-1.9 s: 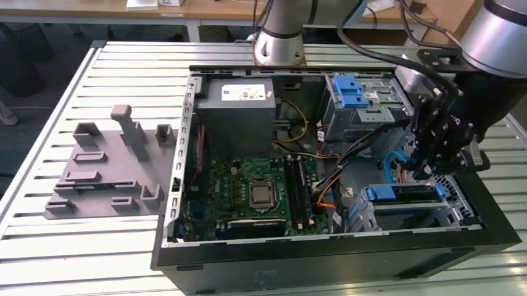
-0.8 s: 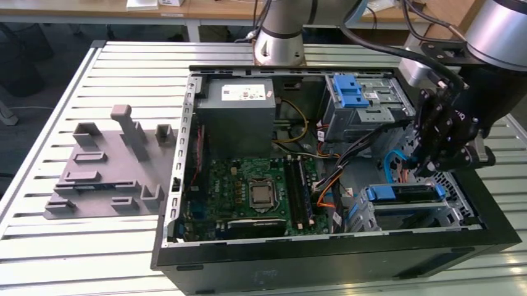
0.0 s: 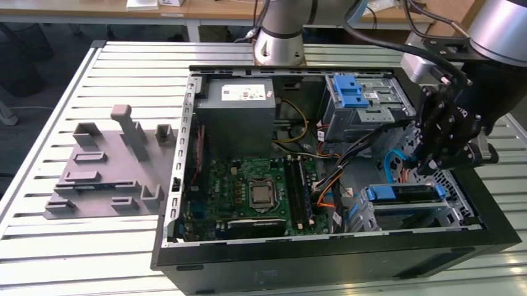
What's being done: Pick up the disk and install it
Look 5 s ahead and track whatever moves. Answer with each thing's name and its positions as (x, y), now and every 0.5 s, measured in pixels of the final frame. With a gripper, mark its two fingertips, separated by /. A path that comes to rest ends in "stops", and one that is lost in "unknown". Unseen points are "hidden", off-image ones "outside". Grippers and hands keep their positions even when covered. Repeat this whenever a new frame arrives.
gripper: (419, 160)/(426, 172) (421, 158)/(428, 170) (424, 157)/(430, 170) (427, 157)/(434, 169) (428, 160)/(432, 166) (429, 162)/(431, 165) (429, 163)/(432, 166) (427, 165)/(429, 169) (428, 170)/(430, 174) stops

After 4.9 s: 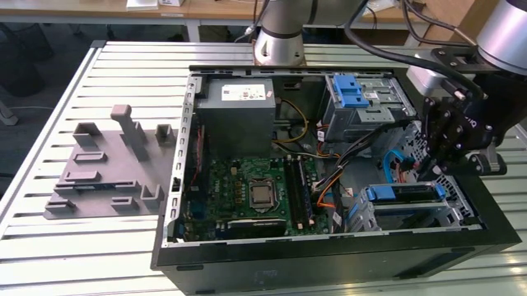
gripper: (427, 172)/(429, 176) (426, 176)/(428, 179) (424, 177)/(426, 180) (423, 177)/(425, 181) (423, 179)/(425, 183) (423, 179)/(425, 183) stops

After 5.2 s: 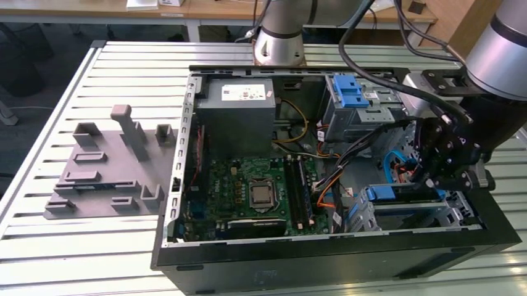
gripper: (420, 182)/(422, 187) (421, 179)/(425, 187) (423, 178)/(426, 184) (424, 181)/(425, 181) (424, 181)/(425, 181) (425, 180)/(425, 181) stops

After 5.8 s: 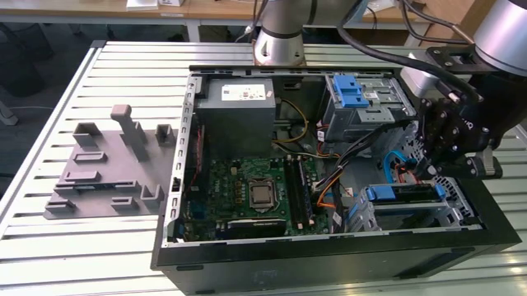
gripper: (424, 175)/(424, 176) (422, 174)/(422, 174) (422, 171)/(422, 171) (419, 170)/(419, 170) (420, 166)/(421, 166) (421, 163)/(421, 163) (416, 158)/(418, 163) (411, 155)/(416, 164) (408, 158)/(413, 167) stops

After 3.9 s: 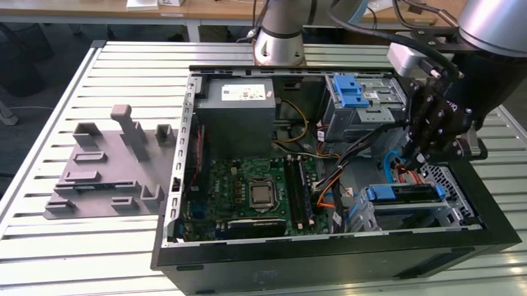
gripper: (409, 157)/(413, 166) (407, 159)/(412, 168) (408, 162)/(410, 165) (409, 165)/(411, 168) (409, 166)/(411, 170) (408, 170)/(410, 174) (409, 172)/(411, 176) (410, 175)/(412, 179) (410, 177)/(412, 181) stops

